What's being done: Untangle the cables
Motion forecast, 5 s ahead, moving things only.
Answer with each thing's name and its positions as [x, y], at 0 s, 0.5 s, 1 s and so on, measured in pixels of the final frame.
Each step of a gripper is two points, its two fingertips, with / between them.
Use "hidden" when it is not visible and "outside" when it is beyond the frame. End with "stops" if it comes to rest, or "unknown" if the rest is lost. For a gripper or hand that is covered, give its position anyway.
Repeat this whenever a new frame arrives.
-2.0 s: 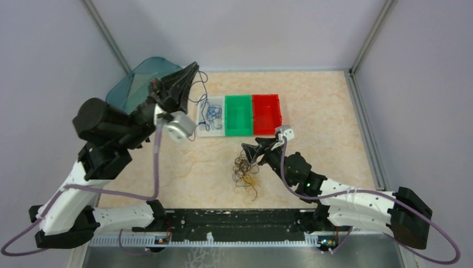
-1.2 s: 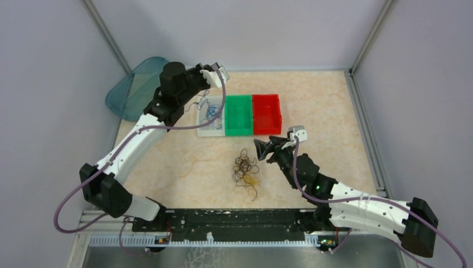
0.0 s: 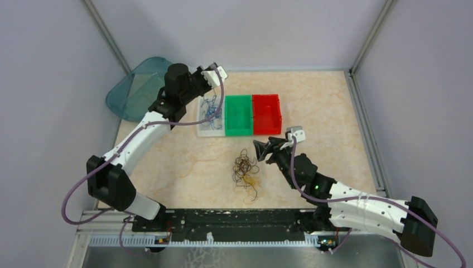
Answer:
yellow cable: [249, 179] [249, 179] [249, 179] [249, 179] [249, 179] [249, 179] [249, 179] [245, 169] [238, 155] [238, 163] [240, 159]
yellow cable: [249, 179] [249, 179] [249, 179] [249, 179] [249, 179] [249, 179] [249, 179] [245, 169] [239, 156] [239, 164] [240, 160]
tangle of brown cables: [245, 172] [245, 172] [245, 172] [245, 172] [245, 172] [245, 172] [245, 172] [241, 165] [235, 157] [234, 164] [235, 165]
robot's left gripper: [212, 73]/[212, 73] [209, 90]/[209, 90] [214, 101]/[214, 101] [216, 113]/[216, 113] [214, 98]/[220, 117] [225, 144]/[222, 163] [235, 147]/[232, 160] [235, 144]/[235, 144] [235, 150]/[235, 150] [235, 154]/[235, 154] [239, 153]/[239, 153]
robot's right gripper: [254, 140]/[268, 137] [255, 141]/[269, 138] [258, 139]/[272, 137] [260, 138]/[274, 136] [260, 138]/[274, 136] [259, 140]/[274, 138] [258, 142]/[273, 139] [254, 145]/[268, 141] [236, 146]/[247, 137] [234, 153]/[241, 144] [235, 150]/[243, 142]

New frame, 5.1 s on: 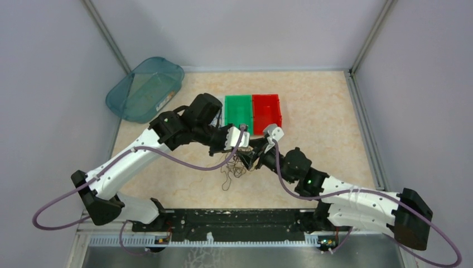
yellow cable: [240, 158] [248, 155] [243, 160] [233, 155] [224, 159] [226, 164] [228, 164] [232, 162] [234, 149] [236, 129] [236, 92]
yellow cable: [241, 158] [250, 156] [244, 162] [256, 149] [241, 160] [227, 170] [228, 172] [233, 175] [235, 170] [233, 166] [237, 170]
tangle of brown cables: [236, 164] [246, 159] [243, 156] [249, 155] [241, 176] [229, 182] [231, 184] [234, 184] [235, 180] [231, 177] [239, 181]
robot's left gripper: [238, 153]/[238, 153] [241, 161]/[241, 161] [242, 157]/[242, 157] [237, 144]/[237, 144] [229, 145]/[229, 145] [230, 145]/[230, 145] [231, 144]/[231, 144] [233, 137]/[233, 137] [236, 113]/[236, 113] [239, 86]/[239, 86] [220, 37]/[220, 37]
robot's right gripper: [235, 149]/[245, 140] [241, 137]/[252, 131] [243, 141]/[253, 137] [247, 148]/[257, 144] [251, 150]/[265, 143] [232, 157]/[241, 143] [220, 157]/[223, 149] [217, 163]/[216, 157] [221, 155]/[221, 154] [224, 152]/[224, 151] [235, 158]/[237, 156]

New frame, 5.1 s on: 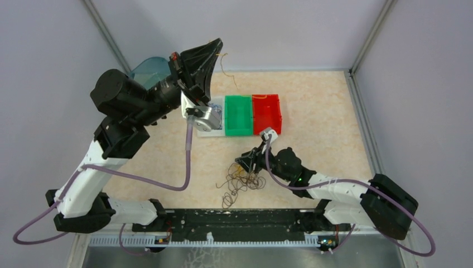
yellow cable: [236, 81] [247, 120] [254, 121] [258, 112] [259, 98] [258, 86] [253, 104] [243, 109] [243, 110] [238, 110] hidden
robot's left gripper: [223, 41]/[223, 41] [242, 85]/[242, 85] [255, 101]/[255, 101] [248, 76]/[248, 76] [253, 65]/[253, 65] [256, 56]/[256, 56] [244, 72]/[244, 72] [236, 86]/[236, 86] [243, 94]/[243, 94] [249, 116]/[249, 116] [254, 111]/[245, 124]
robot's right gripper: [236, 158]/[241, 154] [245, 148]/[257, 138] [261, 135]/[276, 130] [267, 134]/[282, 130] [267, 135]/[283, 132] [270, 134]/[286, 131] [272, 137]/[287, 134] [271, 139]/[286, 136] [274, 136]/[289, 134] [279, 134]/[294, 133] [280, 134]/[295, 134]

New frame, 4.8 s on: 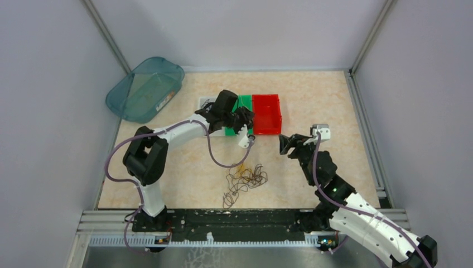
robot's left gripper: [254, 115]/[251, 119] [250, 106]/[240, 124] [241, 102]/[234, 120] [241, 104]/[235, 125] [210, 85]/[214, 106] [176, 79]/[189, 93] [174, 86]/[188, 100] stops
robot's right gripper: [280, 134]/[295, 134] [280, 134]/[295, 134] [278, 136]/[293, 135] [273, 130]/[287, 131] [243, 108]/[255, 109] [218, 100]/[229, 98] [226, 104]/[226, 104] [234, 108]/[235, 108] [234, 114]/[234, 114] [231, 114]/[238, 111] [230, 101]/[239, 98]

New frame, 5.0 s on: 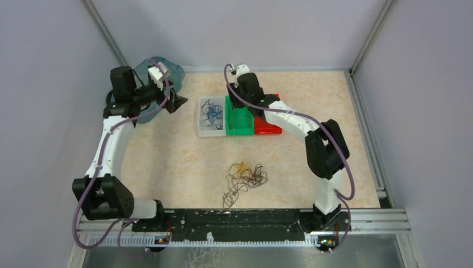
yellow cable: [241, 170] [241, 170] [241, 170] [241, 170] [242, 166] [243, 158] [242, 154] [242, 152] [243, 151] [244, 149] [242, 139]
robot's left gripper: [173, 84]/[187, 99] [214, 128]/[217, 146] [233, 152]/[233, 164] [241, 154]/[240, 163] [240, 162]/[240, 162] [239, 144]/[239, 144] [240, 138]/[240, 138] [239, 139]/[239, 139] [239, 143]/[239, 143] [238, 142]/[238, 142] [233, 119]/[233, 119]
robot's right gripper: [230, 101]/[239, 97] [247, 144]/[256, 141] [259, 152]/[266, 151] [263, 152]/[269, 151] [265, 149]/[270, 149] [264, 145]/[269, 144] [249, 143]/[256, 139] [239, 144]/[247, 139] [236, 139]/[245, 134] [237, 135]/[246, 132] [246, 150]/[255, 148]

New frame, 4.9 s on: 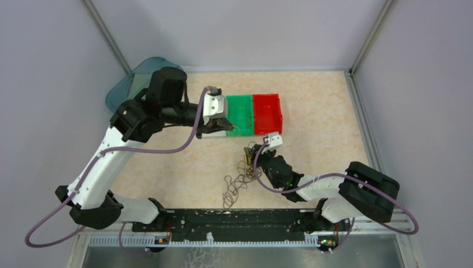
yellow cable: [244, 145] [238, 119] [231, 93] [227, 82] [227, 80] [238, 106] [243, 109] [240, 113] [240, 114] [240, 115] [240, 118]
robot's left gripper: [234, 129]/[234, 129] [228, 84]/[228, 84] [206, 31]/[206, 31] [178, 0]/[178, 0] [211, 35]/[211, 35] [232, 66]/[232, 66] [240, 80]/[240, 80] [238, 85]/[238, 85] [236, 89]/[236, 89] [237, 97]/[237, 97] [239, 107]/[239, 107]
robot's right gripper: [245, 147]/[254, 144] [249, 155]/[258, 153] [252, 159]/[260, 157] [257, 163]/[259, 163] [249, 153]/[259, 151] [257, 146]/[267, 144] [267, 144]/[277, 144] [269, 145]/[280, 145] stops

